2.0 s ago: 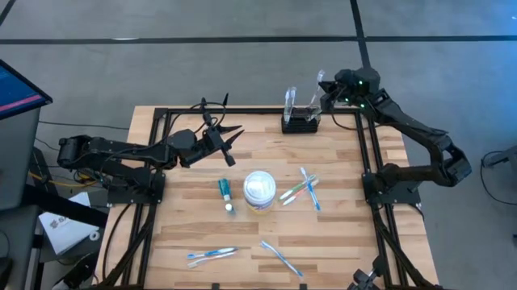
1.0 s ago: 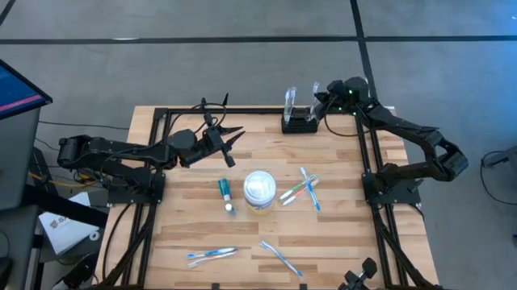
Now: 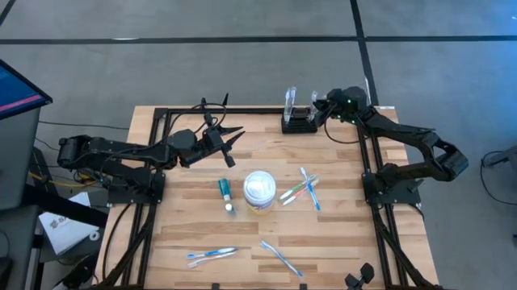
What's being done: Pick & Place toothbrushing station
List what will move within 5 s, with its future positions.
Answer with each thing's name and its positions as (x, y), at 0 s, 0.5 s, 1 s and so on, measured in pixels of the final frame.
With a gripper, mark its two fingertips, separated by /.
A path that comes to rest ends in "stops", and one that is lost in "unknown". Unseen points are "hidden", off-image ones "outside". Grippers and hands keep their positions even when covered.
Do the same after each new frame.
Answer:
wrapped blue toothbrush: (310, 188) (310, 188) (310, 188) (310, 188) (310, 188) (310, 188) (310, 188) (310, 188) (306, 188) (297, 179) (286, 166)
robot's right gripper: (313, 102)/(315, 101) (312, 103)/(316, 100) (314, 101)/(319, 97) (307, 133)/(309, 128) (310, 169)/(312, 165) (313, 194)/(315, 191) (315, 202)/(319, 199) (312, 202)/(316, 199) (315, 199)/(315, 198) (306, 191)/(306, 191) (295, 178)/(295, 178)

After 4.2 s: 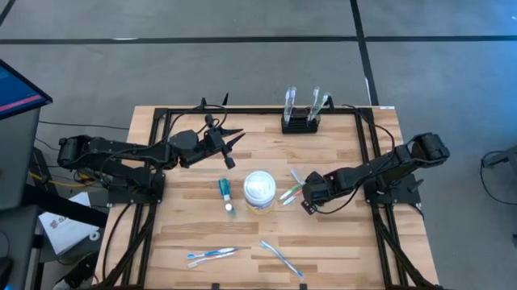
wrapped blue toothbrush: (305, 187) (293, 174) (281, 160) (270, 149) (266, 147) (261, 144) (257, 142) stops
robot's left gripper: (244, 130)/(245, 133) (243, 130)/(245, 133) (245, 133)/(246, 136) (249, 138)/(250, 142) (249, 138)/(250, 145) (250, 135)/(252, 145) (256, 138)/(257, 147) (261, 142)/(262, 149) (261, 147)/(261, 148) stops
robot's right gripper: (313, 197)/(313, 197) (302, 187)/(302, 187) (290, 171)/(290, 171) (275, 155)/(276, 155) (268, 151)/(269, 151) (265, 150)/(265, 150) (259, 147)/(259, 147) (258, 147)/(258, 147) (258, 149)/(260, 146) (259, 147)/(261, 144) (253, 146)/(255, 142)

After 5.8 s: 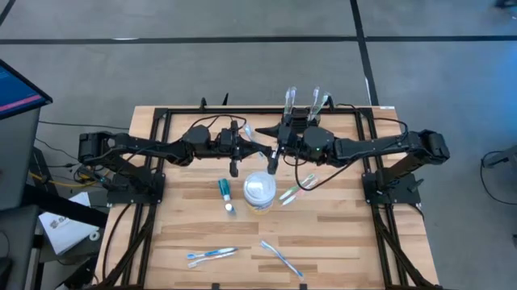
wrapped blue toothbrush: (255, 142) (255, 142) (255, 142) (255, 142) (255, 142) (255, 142) (255, 140) (257, 136) (266, 128) (279, 117) (293, 107)
robot's left gripper: (261, 148)/(261, 149) (261, 148)/(261, 149) (261, 147)/(261, 148) (261, 146)/(261, 147) (261, 147)/(261, 148) (261, 146)/(261, 147) (261, 145)/(261, 149) (258, 138)/(258, 145) (253, 139)/(254, 147) stops
robot's right gripper: (251, 142)/(255, 131) (249, 140)/(252, 132) (249, 139)/(252, 132) (249, 138)/(251, 131) (237, 141)/(239, 133) (238, 141)/(240, 134) (239, 137)/(239, 137) (242, 134)/(242, 134) (247, 121)/(247, 121) (267, 108)/(267, 108) (282, 98)/(282, 98)

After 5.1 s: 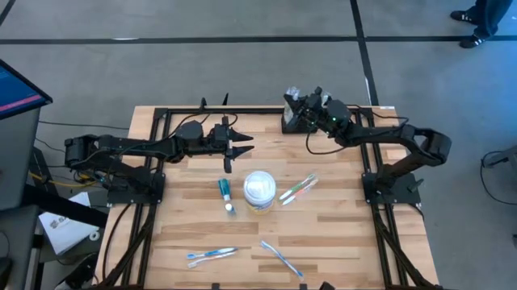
robot's right gripper: (284, 96)/(284, 96) (283, 95)/(283, 95) (282, 97)/(282, 97) (281, 99)/(281, 99) (278, 104)/(281, 101) (275, 106)/(281, 100) (278, 106)/(284, 101) (280, 99)/(285, 94) (284, 103)/(289, 97) (291, 138)/(294, 131) (302, 182)/(302, 176)

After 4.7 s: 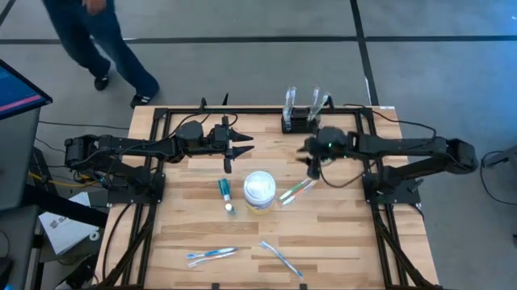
wrapped orange toothbrush: (301, 192) (301, 192) (301, 192) (301, 192) (300, 191) (299, 191) (299, 189) (302, 180) (304, 172) (299, 156) (291, 146)
wrapped green toothbrush: (297, 187) (297, 187) (297, 187) (297, 187) (297, 186) (296, 185) (296, 184) (295, 179) (295, 175) stops
robot's right gripper: (295, 160)/(296, 153) (305, 190)/(305, 183) (308, 193)/(307, 187) (308, 194)/(307, 188) (303, 190)/(301, 184) (304, 190)/(302, 184) (306, 188)/(304, 183) (310, 184)/(310, 184) (310, 170)/(310, 170) (309, 149)/(309, 149) (301, 140)/(301, 140)

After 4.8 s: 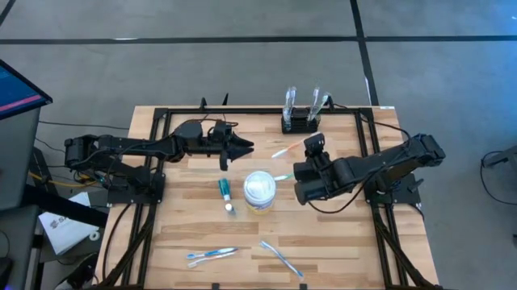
wrapped orange toothbrush: (296, 145) (284, 148) (274, 151) (267, 154) (266, 157) (265, 155) stops
robot's left gripper: (254, 145)/(254, 149) (254, 148)/(253, 152) (254, 156)/(253, 160) (254, 163)/(253, 167) (254, 166)/(253, 170) (254, 169)/(253, 173) (254, 174)/(253, 176) (254, 175)/(254, 175) (253, 167)/(253, 167) stops
robot's right gripper: (305, 141)/(305, 141) (292, 143)/(292, 143) (280, 147)/(280, 147) (273, 149)/(273, 149) (272, 151)/(272, 151) (271, 150)/(271, 150) (270, 150)/(270, 150) (269, 155)/(269, 155) (270, 164)/(270, 163) (275, 178)/(278, 170) (277, 174)/(279, 167)

